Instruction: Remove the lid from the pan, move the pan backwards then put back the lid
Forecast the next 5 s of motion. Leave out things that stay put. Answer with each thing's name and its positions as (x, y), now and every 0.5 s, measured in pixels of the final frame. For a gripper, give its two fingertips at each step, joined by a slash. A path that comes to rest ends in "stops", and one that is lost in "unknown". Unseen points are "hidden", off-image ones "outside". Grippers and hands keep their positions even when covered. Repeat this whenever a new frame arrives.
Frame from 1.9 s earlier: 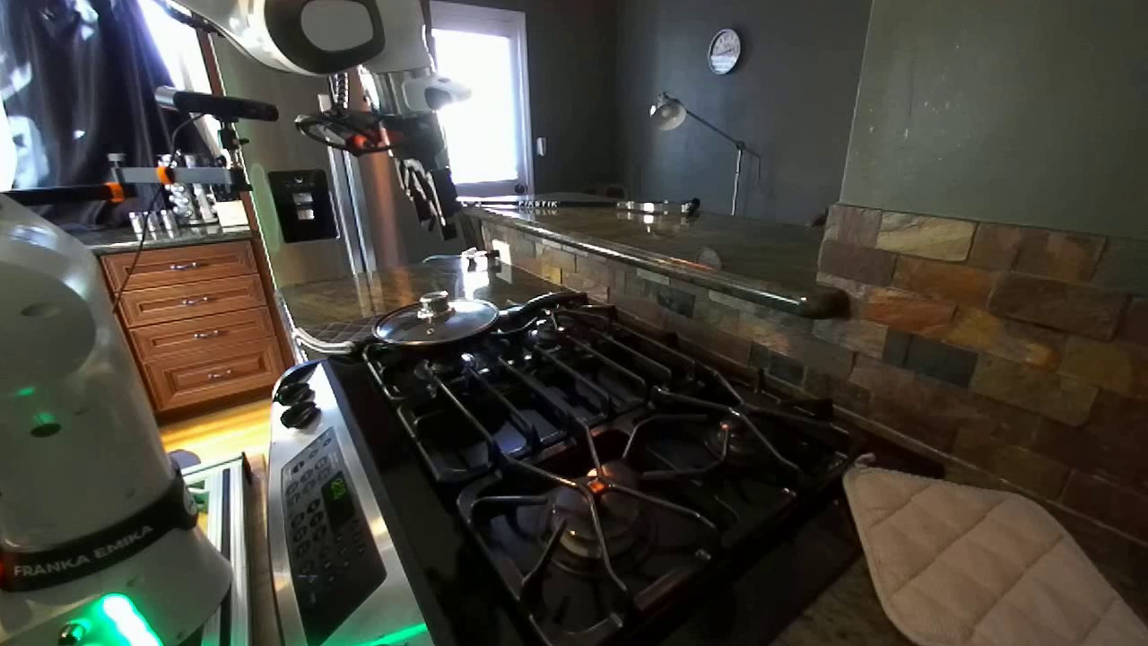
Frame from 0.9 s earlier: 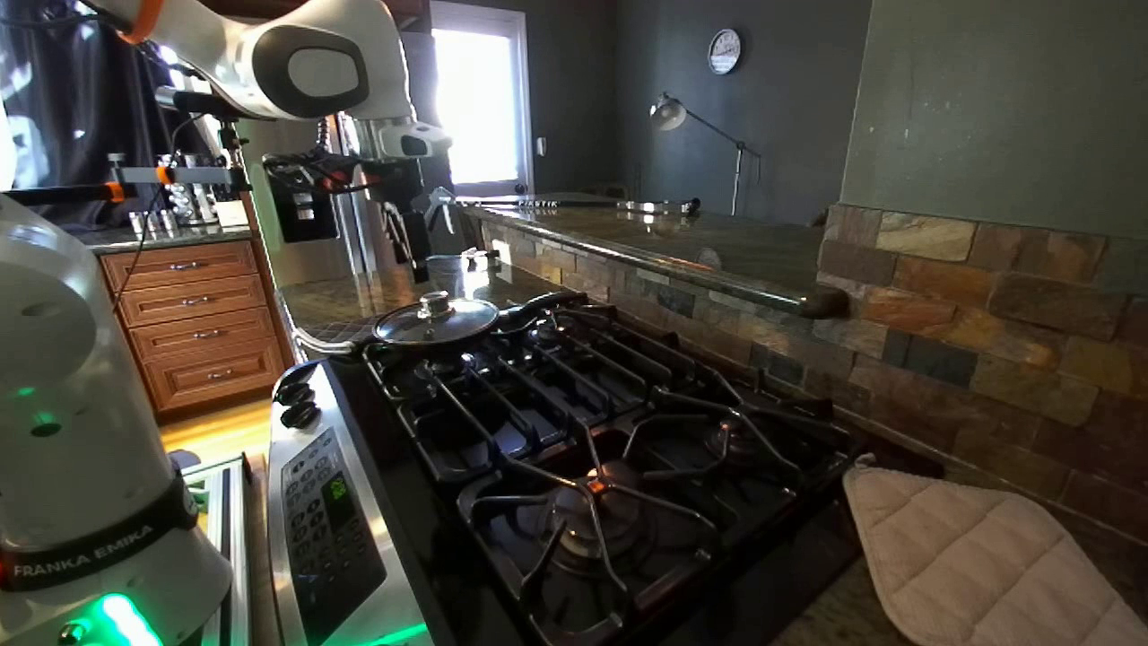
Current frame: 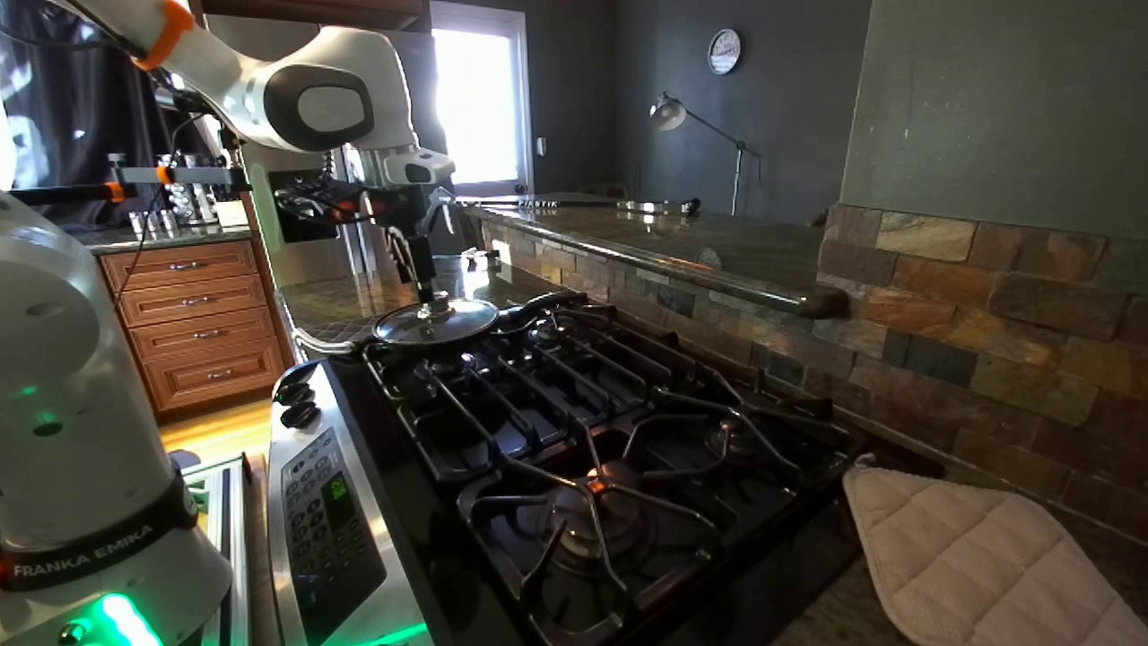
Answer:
glass lid with metal knob: (436, 321) (436, 321) (436, 321) (436, 321) (438, 321) (439, 316) (443, 307) (457, 300) (479, 306) (500, 324) (509, 344)
gripper: (428, 301)/(409, 283) (438, 301)/(417, 285) (444, 303)/(423, 289) (445, 304)/(432, 297) (445, 304)/(433, 296) (448, 297)/(436, 289) (449, 288)/(437, 280) (459, 279)/(448, 270) (489, 283)/(480, 271) (505, 304)/(500, 289) (512, 326)/(510, 309)

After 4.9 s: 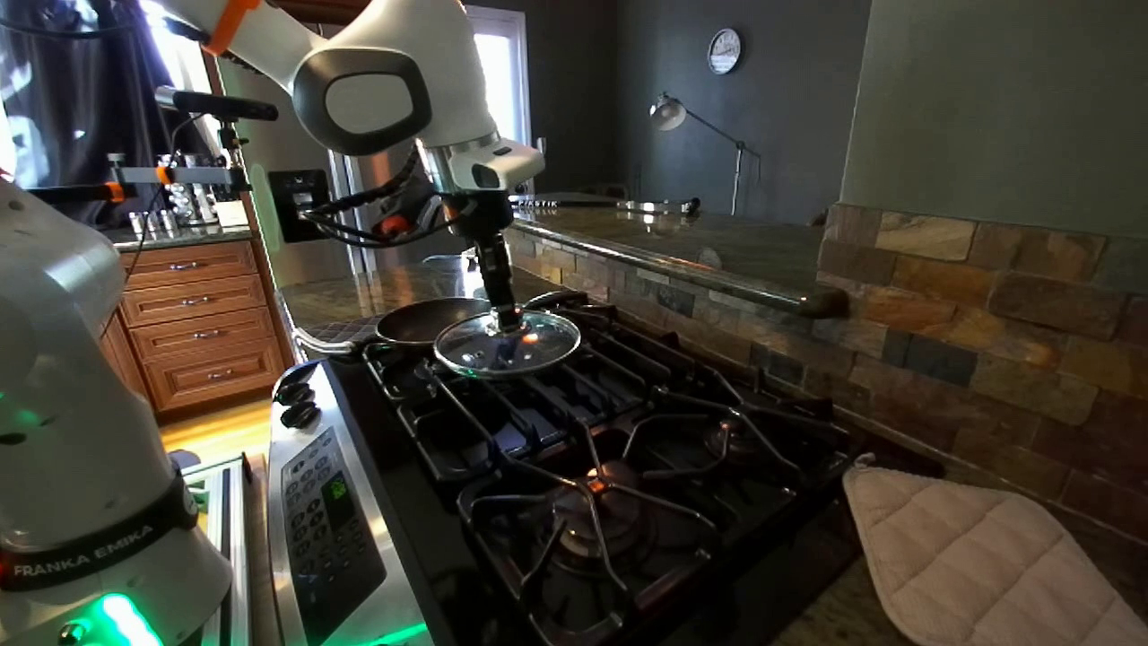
glass lid with metal knob: (508, 343) (519, 354) (519, 365) (518, 374) stops
gripper: (512, 323)/(509, 307) (522, 337)/(521, 320) (527, 350)/(527, 332) (521, 358)/(522, 340) (519, 360)/(521, 337) (520, 337)/(520, 303) (497, 307)/(489, 279) (501, 298)/(487, 274) (519, 307)/(500, 287) (527, 317)/(507, 298) (533, 320)/(512, 301)

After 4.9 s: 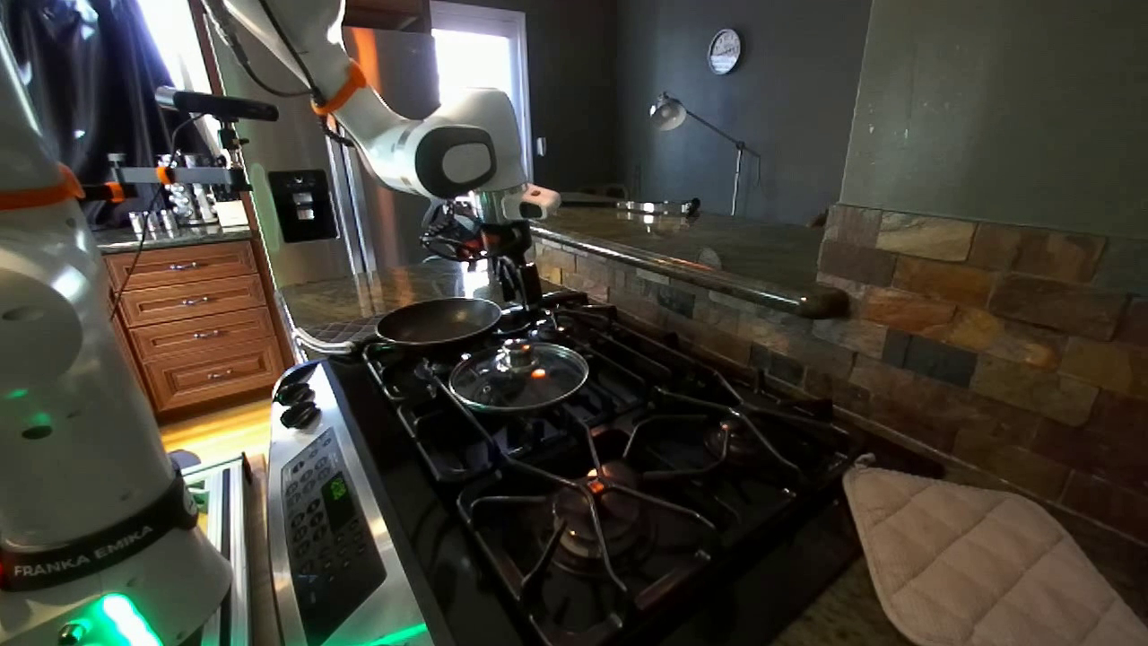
black frying pan: (452, 323) (452, 323) (452, 323) (453, 323) (456, 323) (474, 321) (489, 316) (503, 311) stops
gripper: (532, 319)/(511, 301) (539, 319)/(518, 301) (535, 321)/(518, 305) (532, 317)/(525, 310) (536, 318)/(530, 311) (553, 324)/(550, 316) (561, 325)/(562, 316) (572, 319)/(577, 310) (573, 318)/(578, 310) (573, 319)/(578, 310) (556, 316)/(563, 295)

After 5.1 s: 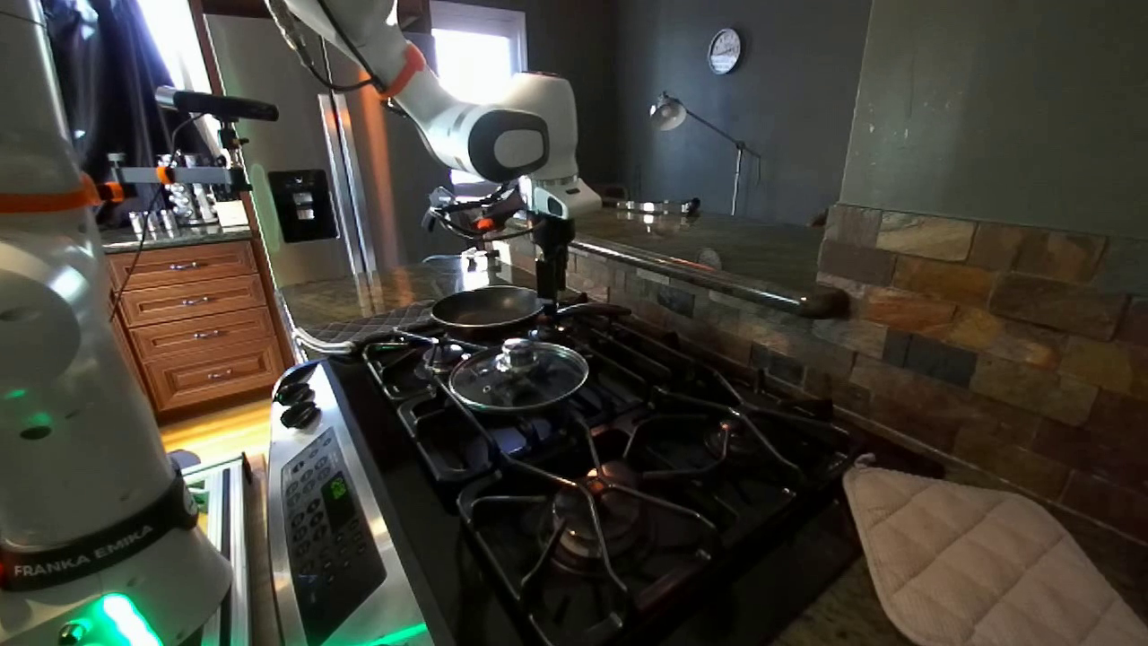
black frying pan: (504, 312) (504, 312) (504, 312) (505, 312) (517, 310) (543, 305) (561, 301) stops
gripper: (553, 314)/(560, 291) (551, 323)/(557, 301) (545, 333)/(553, 313) (546, 335)/(552, 324) (551, 335)/(560, 324) (574, 330)/(586, 319) (591, 328)/(603, 317) (592, 323)/(608, 306) (589, 312)/(612, 289) (568, 287)/(587, 267) (534, 279)/(538, 255)

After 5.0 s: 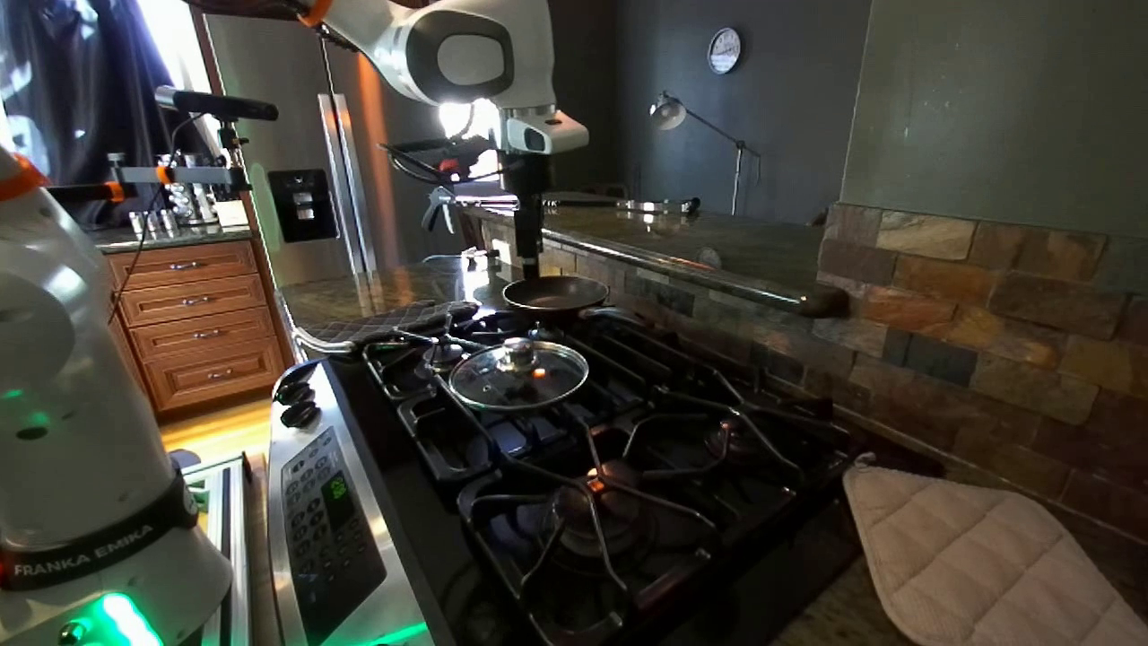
glass lid with metal knob: (518, 375) (518, 375) (518, 375) (518, 375) (518, 375) (518, 375) (518, 375) (520, 374) (523, 353) (528, 320) (532, 286)
gripper: (534, 279)/(538, 255) (497, 301)/(487, 274) (508, 315)/(493, 290) (502, 329)/(488, 303) (509, 345)/(496, 318) (517, 361)/(503, 333) (521, 368)/(510, 346) (524, 363)/(517, 349) (528, 351)/(519, 337) (534, 302)/(524, 291) (534, 273)/(524, 263)

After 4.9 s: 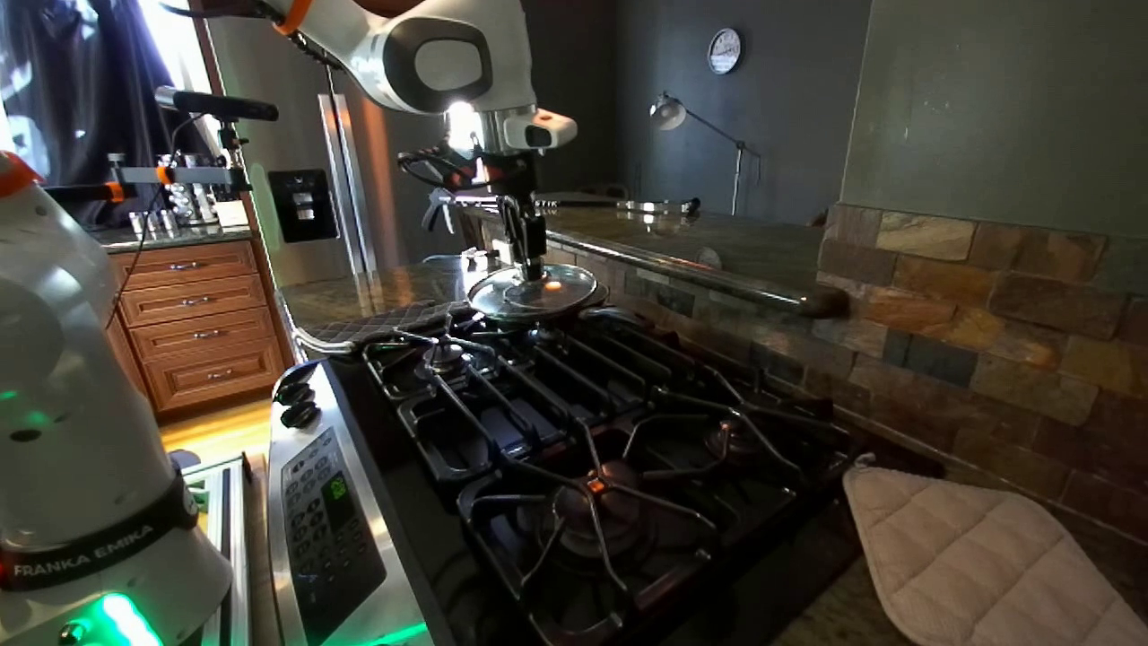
gripper: (535, 279)/(525, 268) (540, 265)/(528, 256) (549, 263)/(536, 255) (556, 264)/(542, 258) (559, 268)/(545, 262) (561, 272)/(547, 265) (561, 276)/(547, 270) (559, 277)/(546, 272) (562, 278)/(548, 272) (565, 278)/(548, 270) (571, 263)/(546, 252)

